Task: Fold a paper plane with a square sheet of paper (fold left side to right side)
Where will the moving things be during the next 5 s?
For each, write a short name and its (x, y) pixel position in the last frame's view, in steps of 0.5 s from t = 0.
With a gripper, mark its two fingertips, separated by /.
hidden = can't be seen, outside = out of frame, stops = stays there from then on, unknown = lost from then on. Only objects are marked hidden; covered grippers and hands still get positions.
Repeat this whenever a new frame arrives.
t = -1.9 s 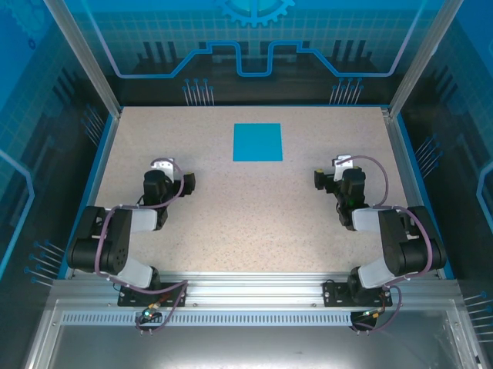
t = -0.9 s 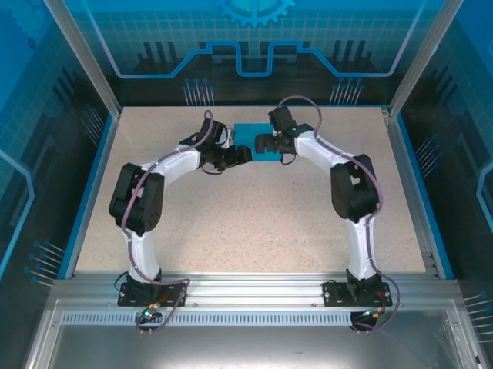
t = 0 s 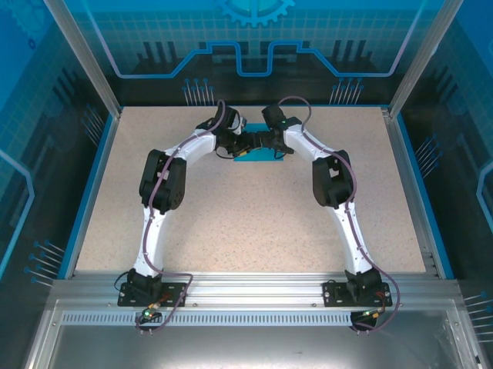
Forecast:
blue paper sheet: (258, 142) (258, 142) (258, 142) (258, 145) (255, 163) (252, 182) (251, 186) (250, 186) (250, 186) (257, 175) (272, 135)
robot's left gripper: (248, 152)/(258, 147) (231, 151)/(241, 145) (240, 149)/(249, 143) (244, 157)/(254, 152) (239, 191)/(250, 187) (237, 200)/(249, 196) (235, 198)/(247, 194) (235, 201)/(246, 197) (234, 200)/(247, 196) (208, 176)/(222, 168) (219, 143)/(228, 137)
robot's right gripper: (260, 146)/(283, 149) (263, 144)/(286, 148) (264, 141)/(286, 145) (266, 137)/(289, 142) (274, 149)/(298, 154) (258, 161)/(280, 163) (251, 163)/(272, 165) (250, 170)/(271, 171) (250, 184)/(261, 183) (258, 175)/(262, 176) (273, 138)/(275, 138)

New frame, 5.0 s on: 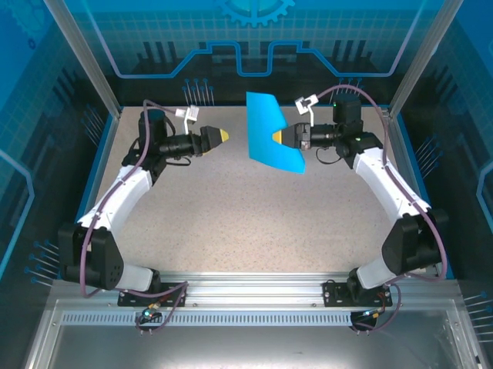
blue paper sheet: (272, 135) (260, 135) (258, 160) (255, 186) (256, 202) (261, 202) stops
robot's left gripper: (220, 142)/(228, 137) (242, 133)/(245, 133) (244, 159)/(244, 159) (238, 192)/(239, 191) (238, 197)/(246, 193) (253, 195)/(258, 193) (255, 196)/(259, 194) (244, 194)/(255, 190) (248, 205)/(258, 201) stops
robot's right gripper: (273, 137)/(275, 137) (268, 138)/(269, 137) (279, 143)/(294, 145) (267, 183)/(279, 186) (261, 195)/(272, 198) (269, 178)/(281, 185) (260, 185)/(264, 188) (273, 190)/(274, 191) (275, 192)/(278, 193) (281, 193)/(288, 195) (284, 197)/(291, 199)

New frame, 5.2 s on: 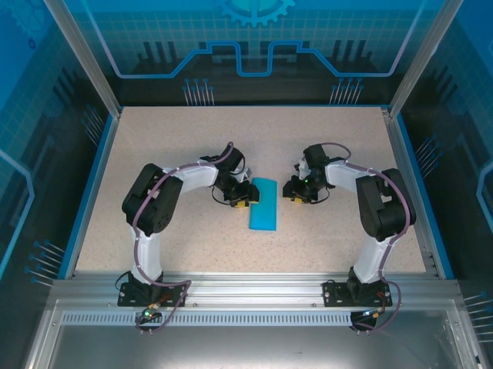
robot's left gripper: (248, 206)/(257, 203) (248, 206)/(257, 203) (248, 206)/(258, 204) (248, 206)/(258, 204) (248, 207)/(258, 204) (248, 207)/(258, 205) (248, 207)/(258, 205) (248, 207)/(258, 205) (247, 206)/(260, 204) (256, 200)/(264, 198) (255, 209)/(262, 207)
robot's right gripper: (284, 197)/(291, 200) (284, 197)/(291, 200) (284, 197)/(291, 200) (284, 197)/(291, 200) (282, 198)/(289, 201) (281, 199)/(287, 201) (272, 200)/(275, 201) (272, 205)/(274, 206) stops

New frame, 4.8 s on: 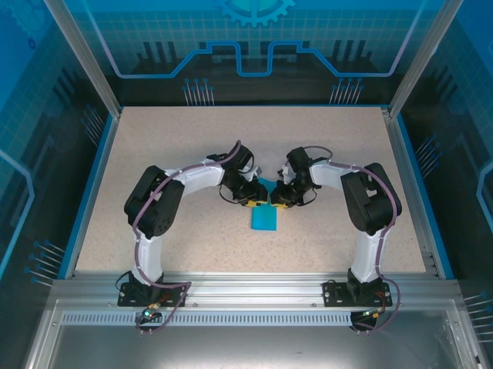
robot's left gripper: (259, 205)/(266, 203) (253, 211)/(260, 209) (247, 207)/(255, 204) (257, 200)/(264, 197) (252, 201)/(260, 198) (248, 195)/(255, 192) (256, 189)/(263, 186) (251, 186)/(258, 183) (246, 186)/(254, 183) (256, 203)/(263, 199) (255, 205)/(263, 201)

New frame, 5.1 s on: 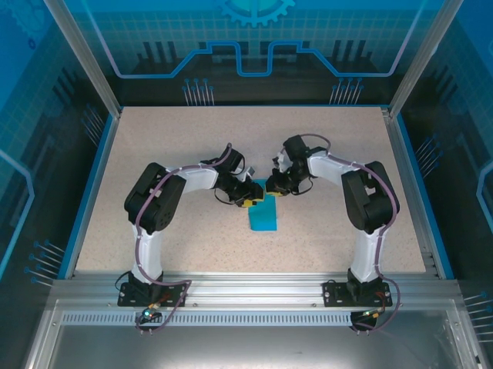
robot's left gripper: (255, 205)/(263, 201) (256, 204)/(263, 201) (257, 204)/(265, 200) (257, 210)/(265, 207) (259, 219)/(267, 219) (259, 231)/(267, 231) (259, 218)/(268, 218) (260, 221)/(269, 220) (260, 221)/(269, 220) (259, 221)/(269, 220) (262, 212)/(272, 211)
robot's right gripper: (266, 193)/(269, 194) (263, 192)/(266, 192) (264, 192)/(266, 193) (264, 192)/(266, 193) (264, 193)/(266, 193) (264, 193)/(266, 193) (264, 193)/(266, 193) (262, 191)/(266, 192) (282, 195)/(285, 196) (274, 221)/(276, 221) (274, 222)/(276, 222)

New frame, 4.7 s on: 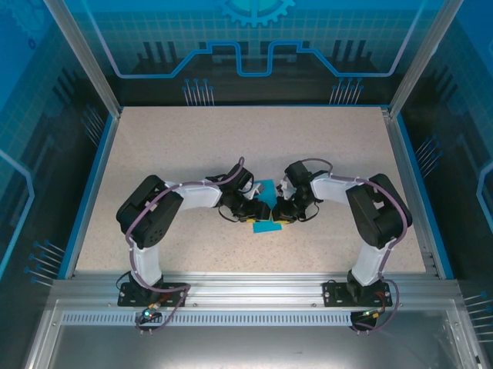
robot's left gripper: (259, 220)/(268, 219) (262, 208)/(272, 207) (258, 208)/(268, 206) (258, 197)/(268, 194) (253, 190)/(264, 186) (244, 173)/(255, 168) (244, 192)/(255, 188) (254, 214)/(264, 210) stops
robot's right gripper: (274, 222)/(276, 222) (275, 222)/(276, 222) (275, 222)/(277, 222) (275, 222)/(277, 222) (275, 222)/(277, 223) (273, 221)/(276, 222) (280, 205)/(290, 207) (280, 206)/(301, 213) (279, 204)/(298, 211) (272, 197)/(286, 202) (265, 175)/(279, 180)

